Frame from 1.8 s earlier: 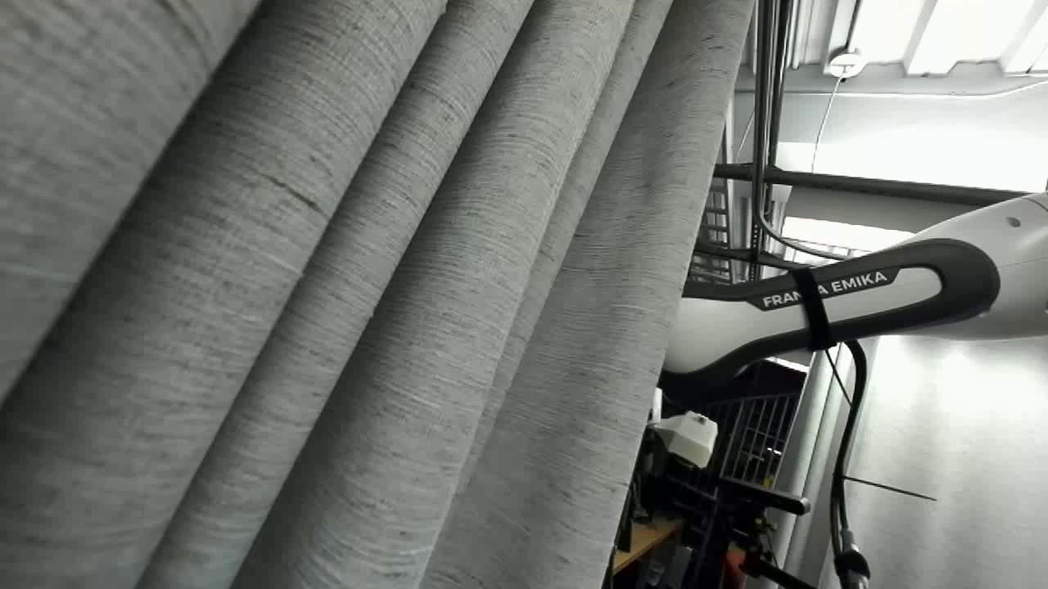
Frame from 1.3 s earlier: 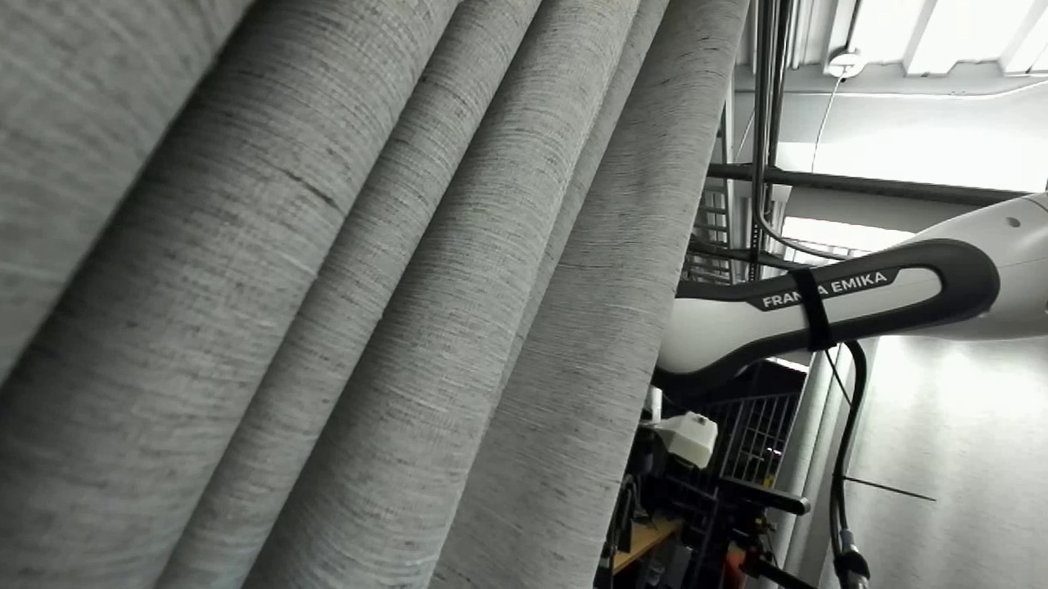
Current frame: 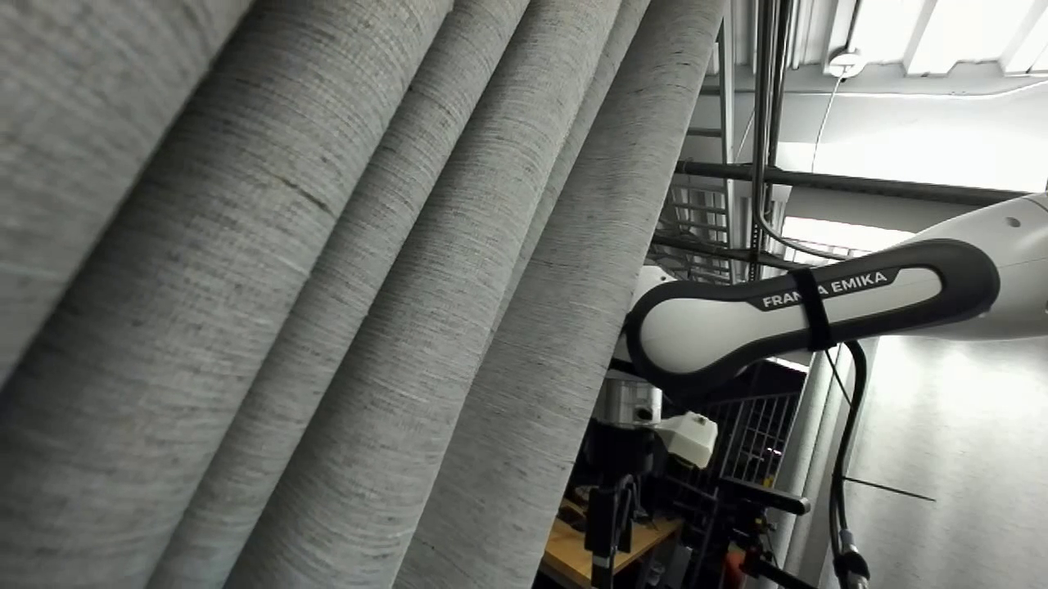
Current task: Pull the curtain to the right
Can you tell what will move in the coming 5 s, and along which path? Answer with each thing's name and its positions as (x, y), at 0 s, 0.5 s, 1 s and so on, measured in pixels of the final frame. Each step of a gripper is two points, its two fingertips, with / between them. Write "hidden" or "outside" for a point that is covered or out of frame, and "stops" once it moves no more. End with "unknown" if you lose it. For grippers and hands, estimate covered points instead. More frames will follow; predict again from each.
black robot gripper: (603, 586)/(596, 566) (603, 586)/(596, 566) (603, 586)/(596, 566) (603, 586)/(596, 566) (603, 586)/(596, 566) (603, 586)/(596, 566) (603, 586)/(596, 566) (601, 585)/(596, 565) (582, 572)/(589, 551) (559, 555)/(585, 544) (540, 510)/(583, 517)

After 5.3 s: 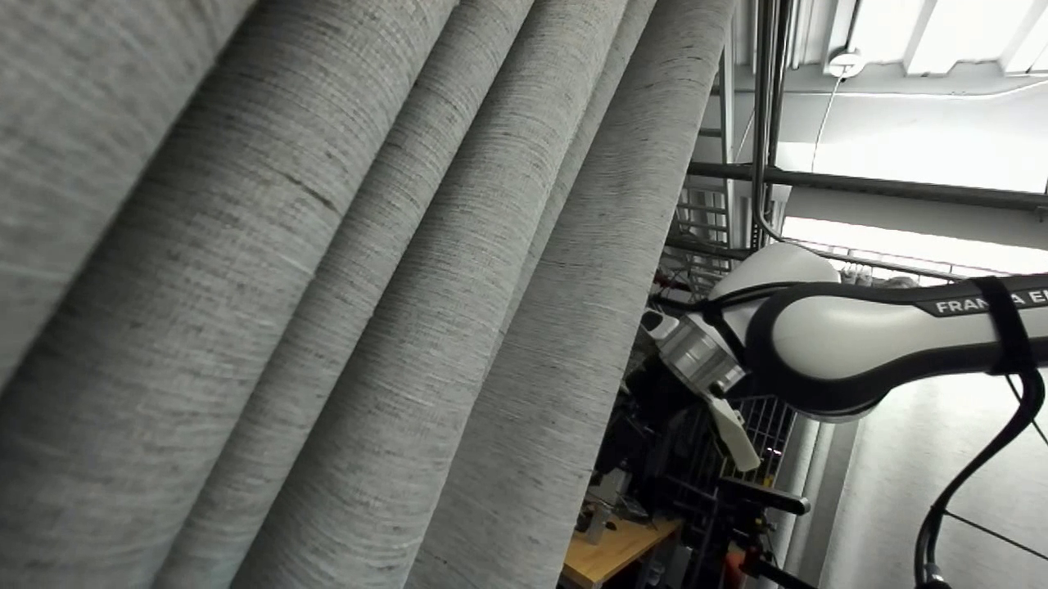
grey curtain: (326, 281) (326, 281) (326, 281) (324, 281) (323, 280) (323, 280) (326, 281) (325, 281) (320, 281) (309, 278) (303, 276)
black robot gripper: (534, 474)/(581, 489) (529, 462)/(577, 482) (526, 446)/(574, 464) (528, 401)/(574, 427) (530, 352)/(575, 388) (527, 380)/(568, 398) (527, 406)/(565, 411) (526, 344)/(565, 367) (531, 276)/(567, 312) (542, 227)/(572, 265) (558, 224)/(578, 249)

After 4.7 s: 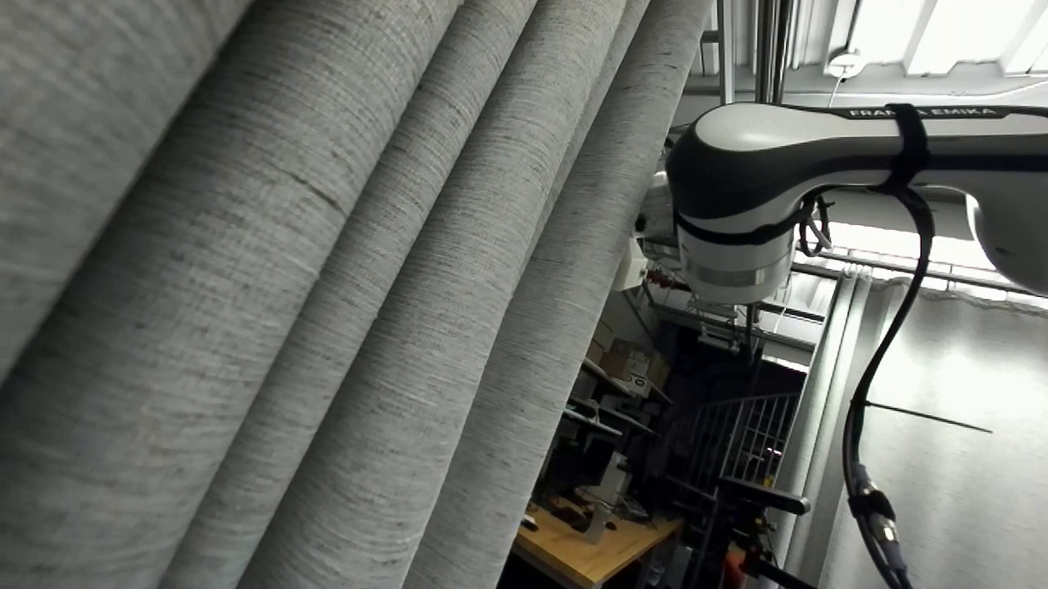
grey curtain: (305, 276) (302, 276) (304, 276) (323, 277) (339, 279) (348, 282) (358, 284) (349, 282) (337, 278) stops
black robot gripper: (545, 218)/(573, 254) (564, 227)/(581, 247) (589, 268)/(598, 262) (620, 305)/(629, 292) (642, 326)/(652, 314) (655, 336)/(664, 327) (668, 346)/(676, 340) (649, 343)/(658, 338) (618, 374)/(629, 371) (603, 413)/(612, 415) (601, 434)/(608, 442)

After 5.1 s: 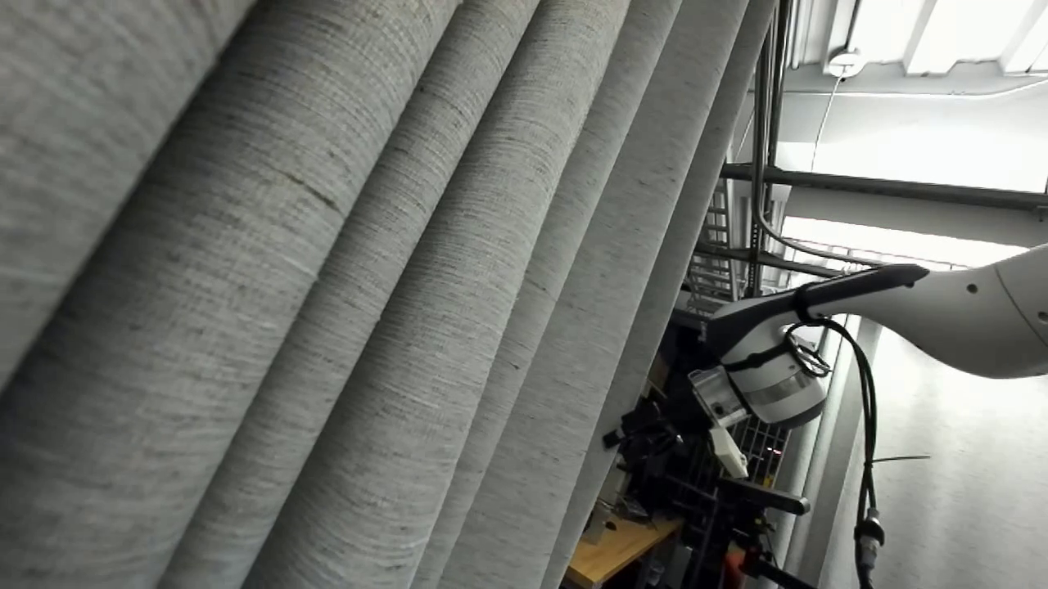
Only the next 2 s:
black robot gripper: (603, 438)/(609, 447) (601, 461)/(609, 466) stops

